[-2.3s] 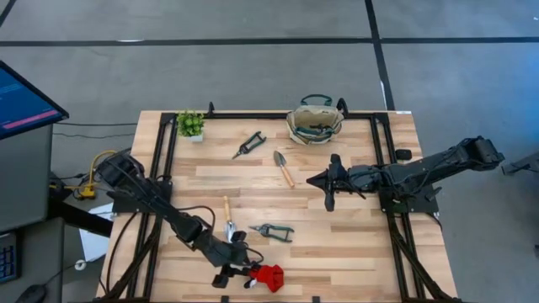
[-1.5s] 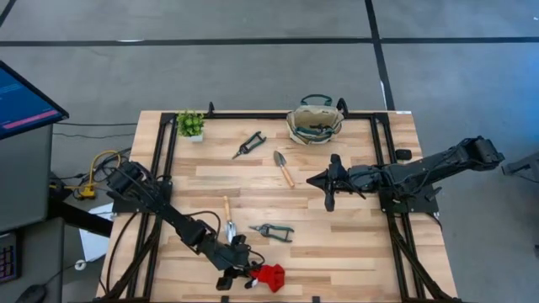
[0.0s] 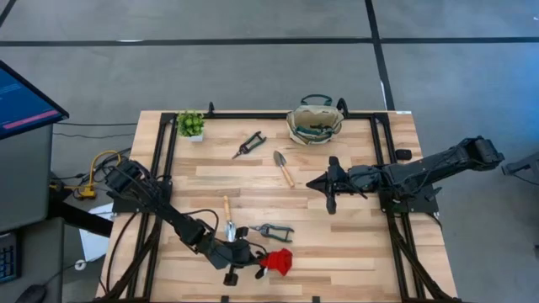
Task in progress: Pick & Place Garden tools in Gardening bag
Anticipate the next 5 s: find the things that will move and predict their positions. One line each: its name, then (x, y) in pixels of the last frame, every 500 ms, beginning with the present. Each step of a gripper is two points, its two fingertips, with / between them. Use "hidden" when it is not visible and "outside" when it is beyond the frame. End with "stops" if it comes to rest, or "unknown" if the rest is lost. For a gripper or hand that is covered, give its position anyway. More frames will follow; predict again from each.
red and black gardening glove: (275, 262) (280, 247) (287, 217) (289, 207) (289, 204) (290, 202) (293, 197) stops
robot's left gripper: (258, 263)/(258, 263) (263, 239)/(263, 239) (272, 209)/(272, 209) (274, 198)/(274, 198) (277, 193)/(277, 193) (278, 191)/(278, 191) (282, 186)/(282, 186) (285, 188)/(285, 188) (285, 189)/(285, 189) (285, 189)/(285, 191) (281, 178)/(281, 187)
robot's right gripper: (306, 185)/(306, 185) (314, 186)/(314, 186) (313, 195)/(313, 184) (312, 208)/(312, 191) (305, 219)/(303, 202) (304, 217)/(302, 201) (300, 213)/(298, 196) (299, 210)/(297, 193) (298, 202)/(297, 197) stops

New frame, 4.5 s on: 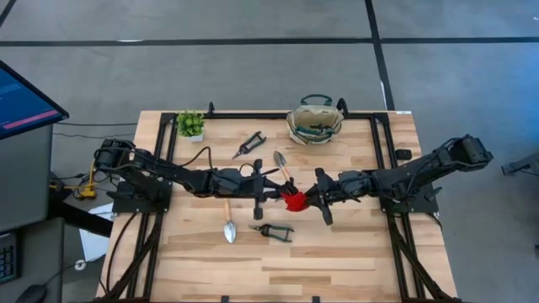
red and black gardening glove: (293, 197) (295, 195) (298, 174) (304, 132) (307, 123) (311, 118) stops
robot's left gripper: (285, 189)/(285, 191) (281, 178)/(281, 187) (260, 185)/(260, 190) (256, 185)/(256, 188) (256, 186)/(256, 188) (256, 186)/(256, 188) (257, 185)/(257, 187) (257, 185)/(257, 187) (257, 185)/(257, 187) (256, 184)/(257, 186) (250, 183)/(250, 183)
robot's right gripper: (298, 201)/(298, 200) (299, 200)/(299, 199) (306, 180)/(307, 179) (312, 138)/(312, 137) (316, 124)/(317, 123) (321, 122)/(322, 121) (325, 125)/(326, 124) (322, 130)/(328, 119) (322, 127)/(327, 116) (320, 129)/(320, 128) (314, 147)/(314, 147)

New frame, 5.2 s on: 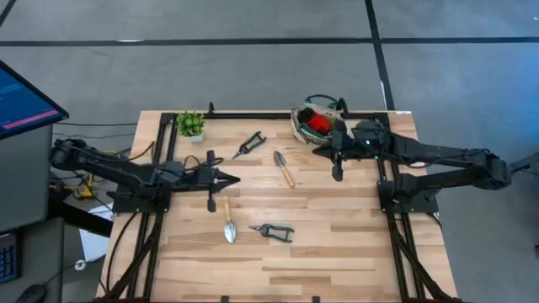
robot's left gripper: (240, 179)/(240, 179) (232, 178)/(232, 178) (232, 175)/(232, 175) (233, 176)/(233, 176) (240, 177)/(240, 177) (240, 177)/(240, 177) (239, 170)/(239, 170) (237, 158)/(237, 158) (245, 156)/(245, 156) (246, 146)/(248, 149) (246, 141)/(249, 147)
robot's right gripper: (312, 152)/(312, 152) (304, 163)/(304, 163) (301, 175)/(301, 175) (309, 173)/(309, 173) (312, 172)/(312, 172) (323, 165)/(323, 165) (323, 162)/(323, 162) (322, 166)/(322, 166) (322, 166)/(322, 166) (322, 160)/(322, 160) (322, 160)/(322, 160)

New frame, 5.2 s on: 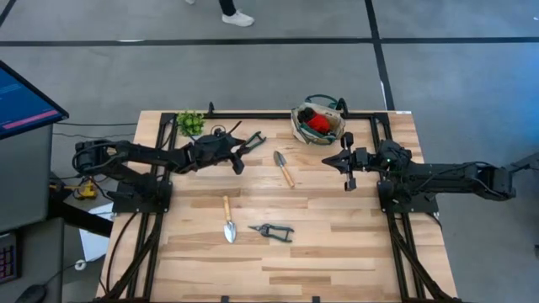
dark green pruning snips: (250, 145) (250, 145) (250, 145) (250, 145) (250, 145) (250, 145) (250, 145) (250, 145) (251, 149) (253, 154) (254, 158)
robot's left gripper: (246, 142)/(250, 148) (259, 145)/(262, 151) (253, 146)/(257, 150) (251, 141)/(257, 148) (250, 140)/(256, 148) (249, 145)/(255, 152) (249, 146)/(255, 152) (249, 146)/(254, 151) (252, 151)/(252, 151) (254, 161)/(254, 161) (252, 161)/(252, 162)

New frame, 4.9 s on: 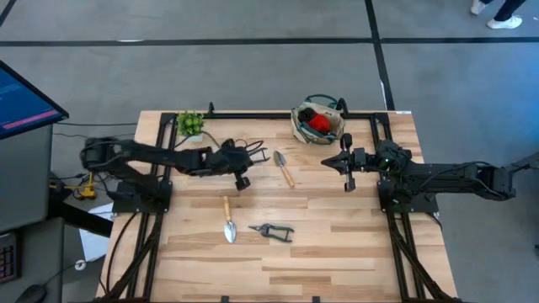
dark green pruning snips: (253, 157) (255, 163) (263, 158) (273, 145) (284, 135) (290, 135) (291, 136) (291, 136) (291, 134) (296, 129) (314, 133)
robot's left gripper: (251, 162)/(252, 163) (252, 169)/(252, 169) (256, 165)/(256, 166) (267, 149)/(267, 149) (284, 138)/(284, 139) (287, 138)/(288, 139) (289, 141)/(289, 142) (289, 141)/(289, 142) (288, 139)/(290, 143) (280, 129)/(285, 138) (271, 132)/(274, 137)
robot's right gripper: (321, 161)/(321, 161) (320, 162)/(320, 162) (310, 162)/(310, 162) (300, 156)/(300, 153) (292, 152)/(293, 142) (292, 146)/(294, 135) (293, 142)/(295, 132) (294, 139)/(294, 136) (294, 138)/(294, 135) (304, 129)/(305, 126) (328, 132)/(330, 130)

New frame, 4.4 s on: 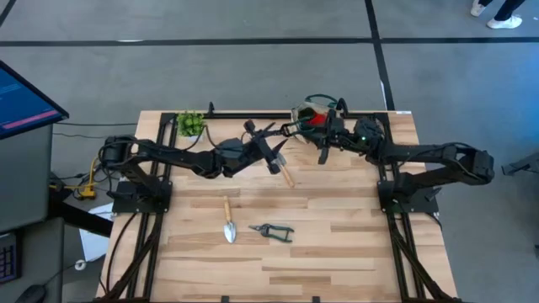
dark green pruning snips: (292, 129) (310, 132) (328, 136) (346, 139) (345, 130) (341, 126) stops
robot's left gripper: (282, 131)/(287, 138) (271, 131)/(274, 137) (267, 131)/(267, 131) stops
robot's right gripper: (300, 131)/(301, 128) (325, 130)/(327, 128) (330, 136)/(332, 134) (347, 141)/(349, 139) (343, 130)/(345, 129) (344, 126)/(347, 124) (343, 123)/(346, 121) (336, 124)/(339, 122) (334, 124)/(336, 123) (332, 125)/(343, 117) (346, 118)/(353, 112)

